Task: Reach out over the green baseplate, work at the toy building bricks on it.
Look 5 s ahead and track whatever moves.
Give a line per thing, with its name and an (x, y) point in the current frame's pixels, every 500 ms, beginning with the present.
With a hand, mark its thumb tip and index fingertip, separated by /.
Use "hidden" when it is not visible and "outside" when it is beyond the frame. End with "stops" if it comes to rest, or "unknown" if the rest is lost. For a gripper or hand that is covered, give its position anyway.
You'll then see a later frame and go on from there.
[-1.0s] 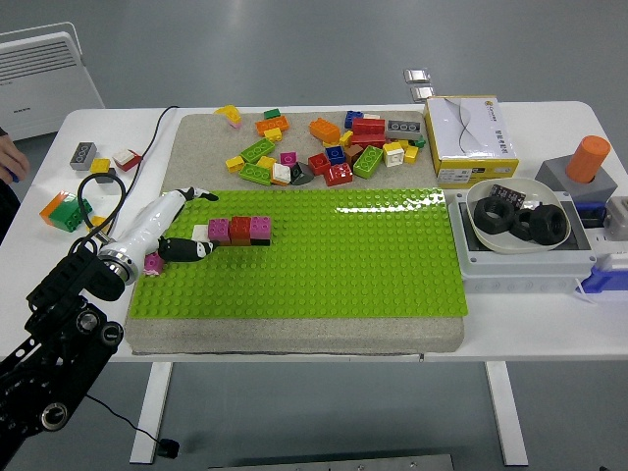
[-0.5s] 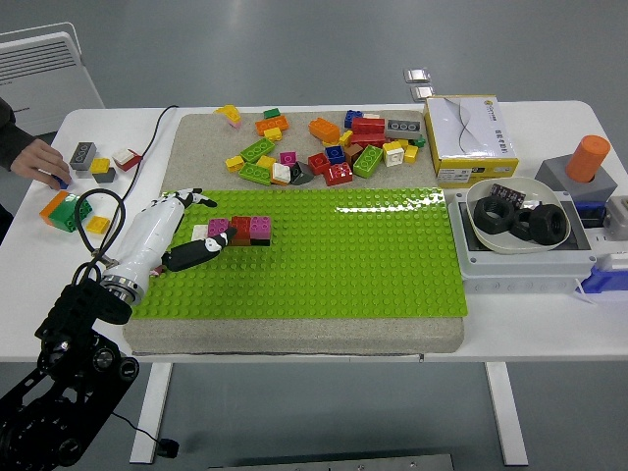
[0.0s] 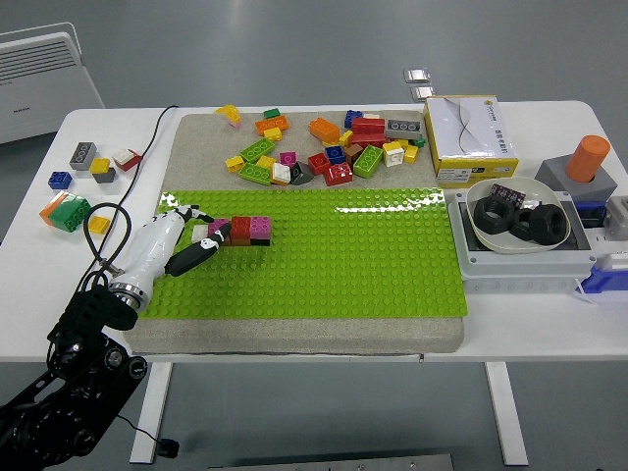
white and black robot hand: (229, 226)/(213, 221) (233, 227)/(216, 222) (234, 228)/(218, 224) (238, 229)/(221, 225) (235, 229)/(220, 224) (236, 231)/(220, 226) (238, 229)/(221, 223) (229, 221)/(211, 211) (210, 221)/(192, 204) (201, 233)/(182, 211) (203, 238)/(186, 217)

